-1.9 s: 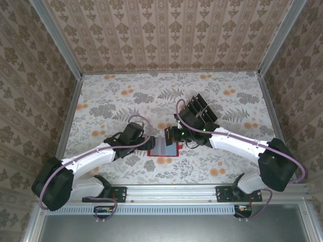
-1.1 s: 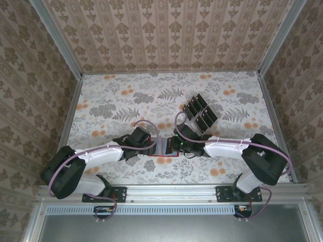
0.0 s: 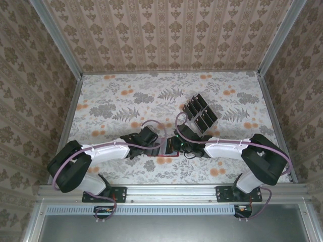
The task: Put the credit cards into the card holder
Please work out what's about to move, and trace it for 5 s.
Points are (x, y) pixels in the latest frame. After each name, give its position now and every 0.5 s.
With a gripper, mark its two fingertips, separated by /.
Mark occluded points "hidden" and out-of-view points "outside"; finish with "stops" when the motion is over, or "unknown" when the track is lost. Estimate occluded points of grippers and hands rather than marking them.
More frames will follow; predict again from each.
black credit card: (170, 146) (170, 145) (165, 141) (165, 144) (164, 144) (166, 144) stops
robot's right gripper: (172, 144)/(172, 145) (172, 143)/(172, 143) (167, 140)/(167, 140) (166, 142)/(167, 143) (166, 143)/(167, 144) (168, 143)/(168, 143) (169, 143)/(170, 143) (169, 143)/(169, 143) (168, 144)/(168, 144) (168, 143)/(168, 144) (169, 141)/(169, 142)

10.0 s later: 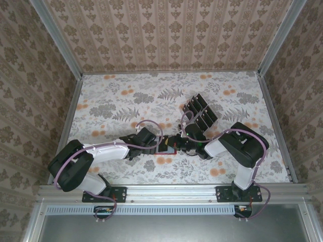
robot's left gripper: (134, 143)/(151, 145) (134, 143)/(151, 145) (134, 143)/(151, 145) (134, 143)/(151, 145) (134, 143)/(151, 145) (129, 144)/(146, 146) (129, 139)/(147, 140) (137, 138)/(154, 141) (135, 143)/(152, 145) stops

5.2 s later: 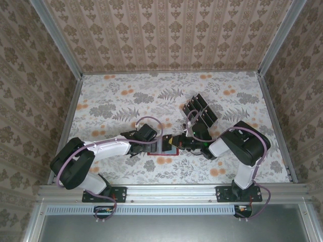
robot's left gripper: (135, 144)/(152, 145) (135, 144)/(152, 145) (135, 144)/(152, 145) (135, 144)/(152, 145) (135, 144)/(152, 145) (135, 143)/(151, 145) (134, 143)/(151, 144) (133, 144)/(150, 145) (130, 140)/(146, 140) (123, 146)/(140, 146) (124, 148)/(141, 148)
robot's right gripper: (169, 142)/(169, 142) (168, 142)/(168, 142) (168, 143)/(169, 143) (168, 144)/(168, 144) (167, 144)/(167, 144) (166, 144)/(167, 144) (165, 143)/(165, 144) (162, 139)/(168, 143) (166, 135)/(168, 135) (170, 142)/(170, 142) (167, 144)/(168, 144)

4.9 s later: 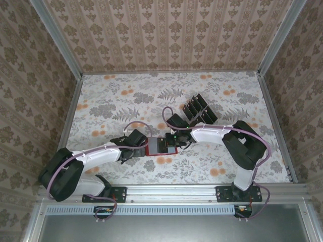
black credit card: (163, 145) (159, 145) (158, 145) (158, 145) (158, 145) (157, 145) (155, 146) stops
robot's left gripper: (123, 149)/(140, 148) (125, 148)/(142, 148) (126, 148)/(143, 148) (125, 148)/(142, 148) (125, 148)/(142, 147) (125, 148)/(142, 148) (126, 147)/(143, 148) (126, 147)/(143, 147) (120, 142)/(137, 140) (125, 141)/(142, 139) (127, 141)/(144, 139)
robot's right gripper: (167, 144)/(168, 144) (165, 144)/(165, 144) (157, 145)/(158, 145) (160, 140)/(160, 140) (164, 142)/(165, 142) (163, 143)/(163, 143) (159, 144)/(159, 144) (158, 144)/(158, 144) (164, 134)/(168, 134) (164, 133)/(171, 133) (163, 142)/(170, 142)

